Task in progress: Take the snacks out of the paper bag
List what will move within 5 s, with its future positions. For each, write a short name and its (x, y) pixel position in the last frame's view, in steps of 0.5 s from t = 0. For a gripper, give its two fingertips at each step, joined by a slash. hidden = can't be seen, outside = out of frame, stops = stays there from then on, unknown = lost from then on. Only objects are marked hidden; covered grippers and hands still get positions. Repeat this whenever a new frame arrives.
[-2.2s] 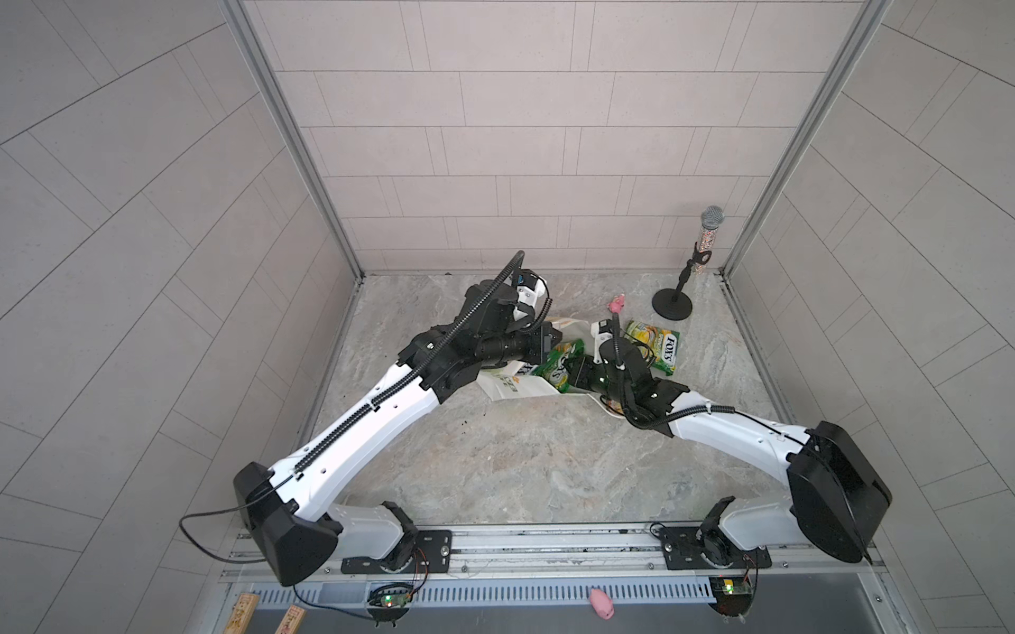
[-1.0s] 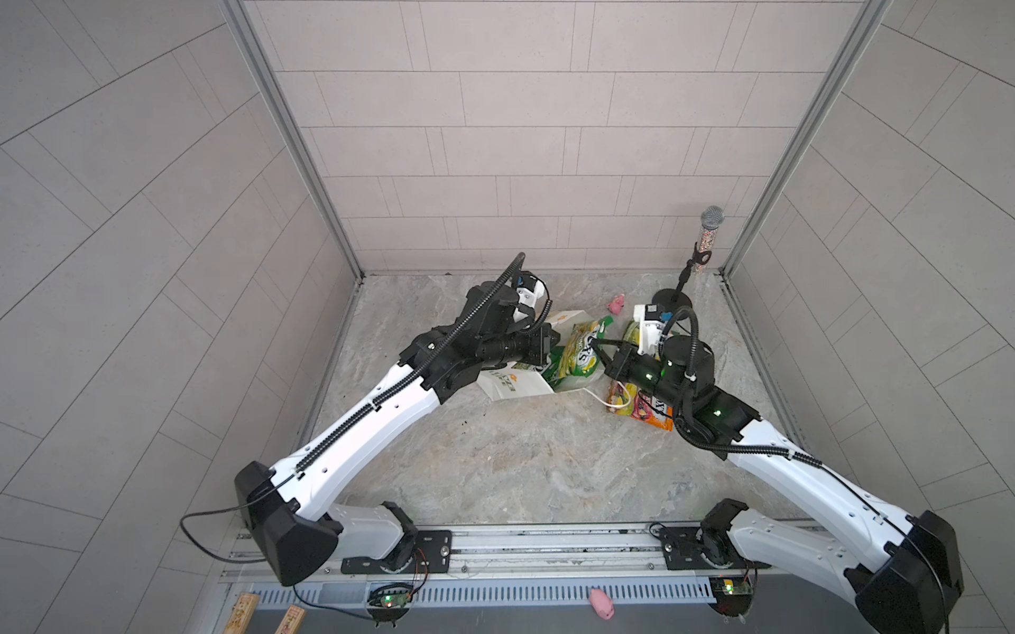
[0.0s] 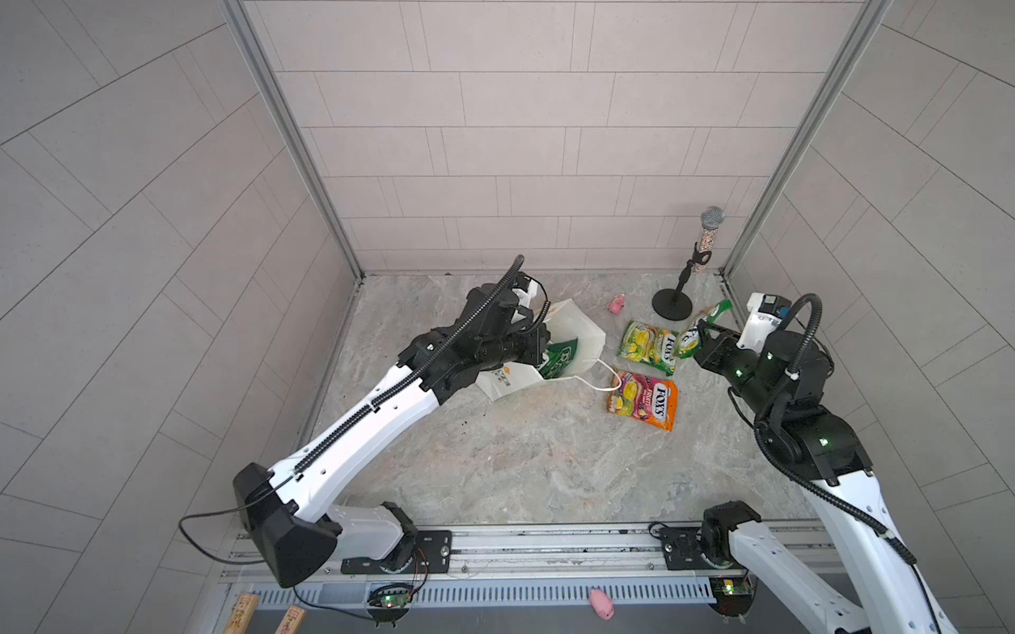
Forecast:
white paper bag: (534, 350) (534, 351) (534, 352) (534, 352) (536, 356) (541, 363) (552, 377) (550, 380) stops
green-yellow Fox's candy packet 1: (701, 333) (712, 354) (709, 337) (710, 354) (710, 361) stops
dark green REAL crisp packet: (547, 358) (547, 358) (549, 358) (549, 360) (550, 361) (554, 367) (561, 379) (560, 382) stops
left gripper: (549, 333)/(549, 339) (551, 333)/(551, 339) (552, 334)/(552, 341) (552, 335)/(552, 341) (556, 340)/(556, 346) (564, 349)/(564, 355) (582, 365)/(582, 371) stops
right gripper: (699, 322)/(698, 327) (704, 347)/(703, 352) (707, 330)/(706, 335) (720, 357)/(718, 362) (711, 349)/(707, 357) (675, 347)/(671, 355) (607, 384)/(604, 391) (576, 414)/(574, 422) (560, 423)/(557, 442) (552, 422)/(561, 443) (557, 425)/(567, 449)

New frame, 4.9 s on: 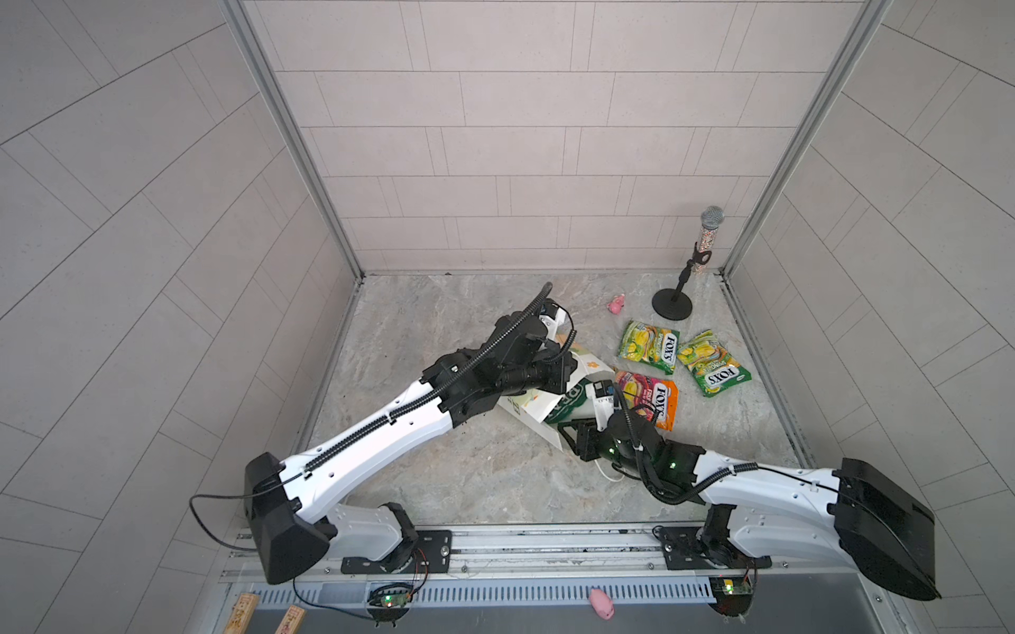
right gripper: (558, 425)/(569, 449) (552, 420)/(560, 442) (551, 405)/(558, 424) (560, 390)/(562, 406) (556, 382)/(557, 399) (555, 377)/(555, 393) (549, 374)/(549, 390) (558, 365)/(557, 380) (560, 370)/(558, 386) stops

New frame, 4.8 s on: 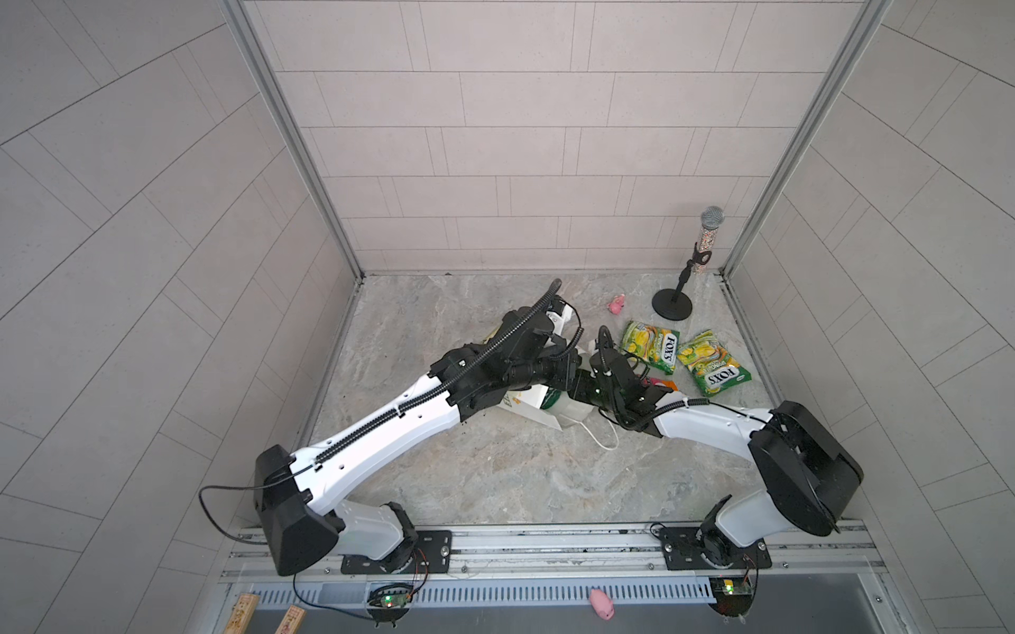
white paper bag: (546, 374) (544, 374) (543, 373) (541, 372) (541, 367) (536, 364) (533, 368) (532, 376) (526, 378) (515, 380) (499, 388)
dark green REAL crisp packet: (549, 380) (549, 380) (547, 379) (548, 379) (550, 372) (554, 354) (556, 337) (560, 320) (570, 280) (627, 258) (603, 278)
green-yellow Fox's candy packet 2: hidden hidden hidden hidden hidden hidden hidden (534, 374) (533, 372) (522, 376) (506, 384)
left gripper: (580, 357)/(580, 363) (580, 353)/(580, 359) (580, 349)/(580, 356) (578, 349)/(578, 355) (575, 349)/(575, 355) (561, 346)/(561, 352) (542, 343)/(542, 349) (526, 345)/(526, 352) (514, 348)/(514, 354) (495, 351)/(495, 357) (477, 355)/(477, 361)
right gripper: (560, 372)/(558, 388) (556, 378)/(556, 392) (547, 379)/(547, 391) (553, 379)/(553, 386) (565, 371)/(565, 378) (565, 343)/(565, 348) (563, 317)/(563, 322) (574, 289)/(574, 293) (590, 234)/(590, 239) (646, 208)/(646, 212) (621, 236)/(621, 241)

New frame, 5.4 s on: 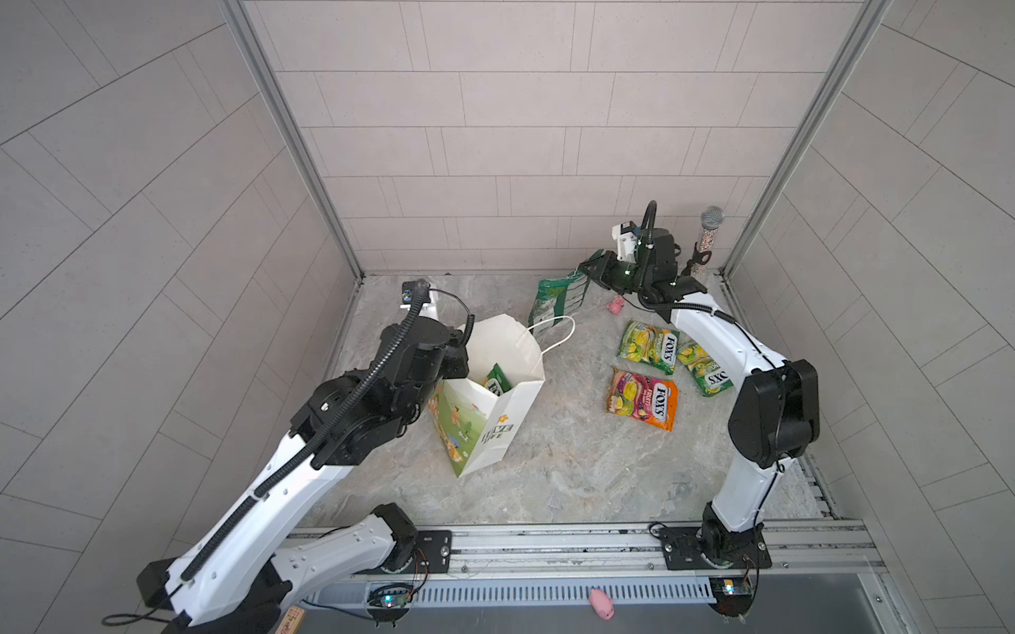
white paper bag: (485, 396) (481, 398) (487, 397) (490, 396) (494, 391) (499, 366) (508, 360) (519, 375) stops
dark green REAL crisp packet: (561, 298) (572, 333) (584, 345) stops
green-yellow Fox's candy packet 2: (493, 390) (485, 391) hidden hidden hidden hidden hidden (514, 379) stops
left gripper: (465, 358)/(465, 365) (472, 356)/(472, 362) (487, 351)/(487, 357) (494, 349)/(494, 355) (493, 333)/(493, 340) (509, 293)/(509, 299) (524, 294)/(524, 301) (529, 331)/(529, 337) (534, 348)/(534, 355) stops
right gripper: (579, 265)/(579, 269) (590, 313)/(590, 319) (599, 325)/(600, 332) (576, 316)/(578, 323) (574, 330)/(575, 338) (590, 352)/(591, 367) (593, 375)/(596, 397) (592, 394)/(602, 420) (570, 400)/(581, 424) (534, 402)/(542, 417) (519, 399)/(525, 415)

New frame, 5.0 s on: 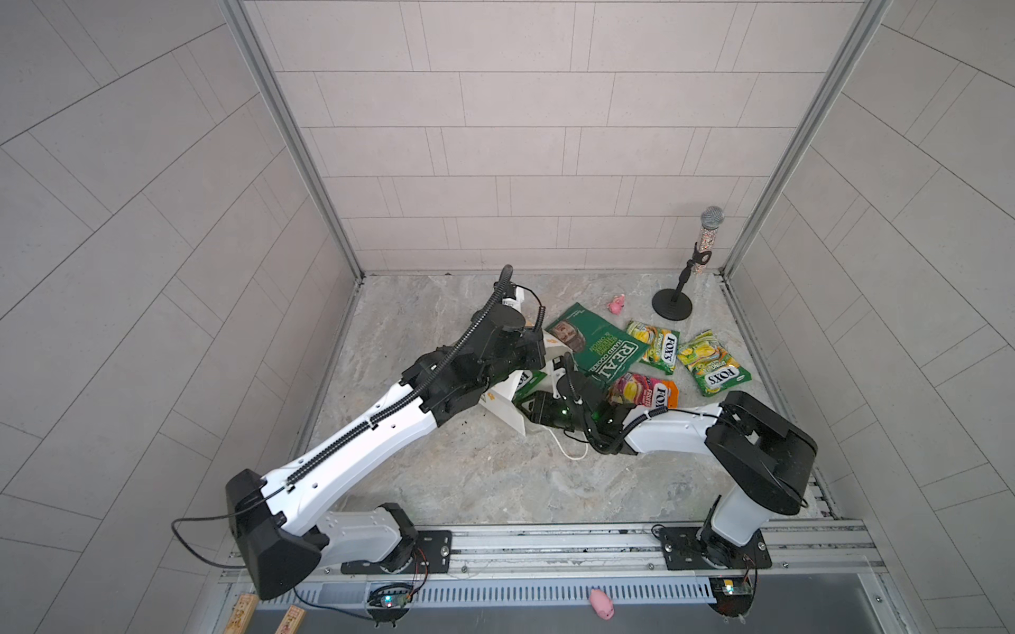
white paper bag: (519, 380) (520, 380) (520, 379) (517, 377) (513, 377) (511, 371) (509, 366) (504, 358) (488, 350) (450, 353) (440, 353)
green-yellow Fox's candy packet 2: (520, 380) (523, 379) hidden hidden (525, 377) (534, 370) (540, 358) (543, 337) (575, 306) (590, 326) (570, 358)
left gripper: (542, 349)/(542, 355) (542, 349)/(542, 355) (542, 349)/(542, 355) (535, 351)/(535, 357) (524, 350)/(524, 356) (518, 345)/(518, 352) (513, 343)/(513, 349) (507, 340)/(507, 346) (482, 332)/(482, 338) (445, 330)/(445, 336) (441, 325)/(441, 331)
right gripper: (519, 399)/(525, 415) (520, 390)/(522, 406) (519, 384)/(519, 396) (515, 378)/(515, 385) (521, 374)/(521, 380) (532, 365)/(532, 370) (539, 350)/(539, 354) (542, 327)/(542, 331) (574, 293)/(574, 297) (591, 311)/(591, 316) (571, 344)/(571, 349)

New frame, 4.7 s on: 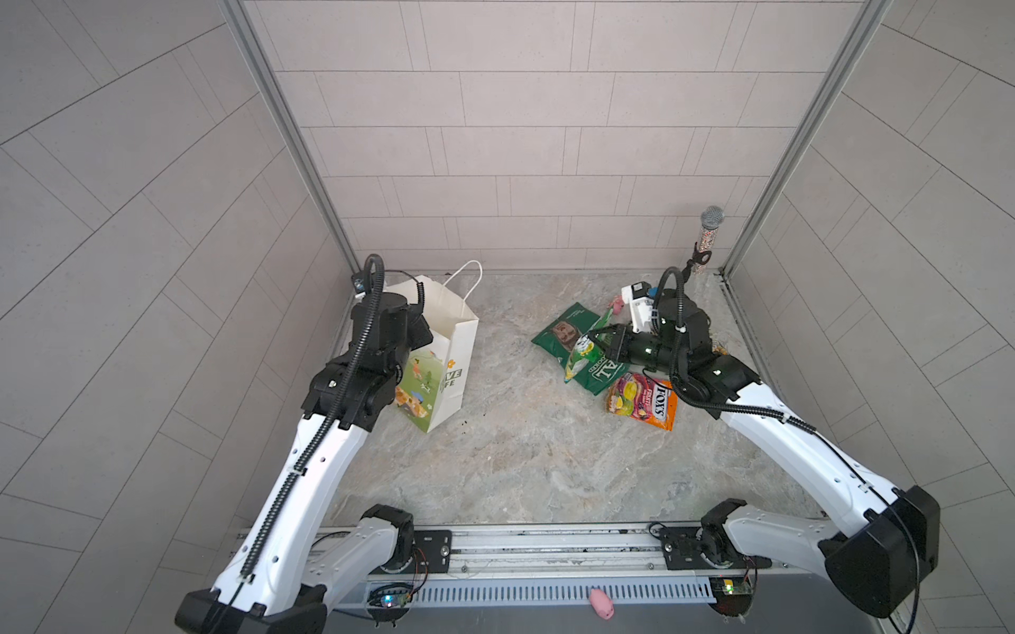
white paper bag: (431, 357) (446, 351) (462, 344) (486, 340) (485, 338) (486, 338) (502, 335) (511, 333) (510, 333) (492, 332) (483, 331)
green-yellow Fox's candy packet 2: (587, 347) (560, 365) (549, 376) (546, 387) (549, 406) (562, 416) stops
left gripper: (430, 331)/(430, 338) (448, 321)/(448, 327) (471, 298)/(471, 304) (483, 283)/(483, 290) (480, 287)/(480, 293) (487, 285)/(485, 294) (502, 274)/(497, 284) (506, 267)/(500, 279) (485, 272)/(477, 287) (461, 283)/(454, 301) (452, 279)/(448, 301)
right gripper: (588, 331)/(588, 336) (559, 353)/(559, 358) (546, 366)/(546, 371) (546, 376)/(546, 381) (564, 402)/(564, 407) (587, 413)/(587, 421) (606, 402)/(606, 414) (615, 397)/(615, 409) (619, 395)/(619, 407) stops

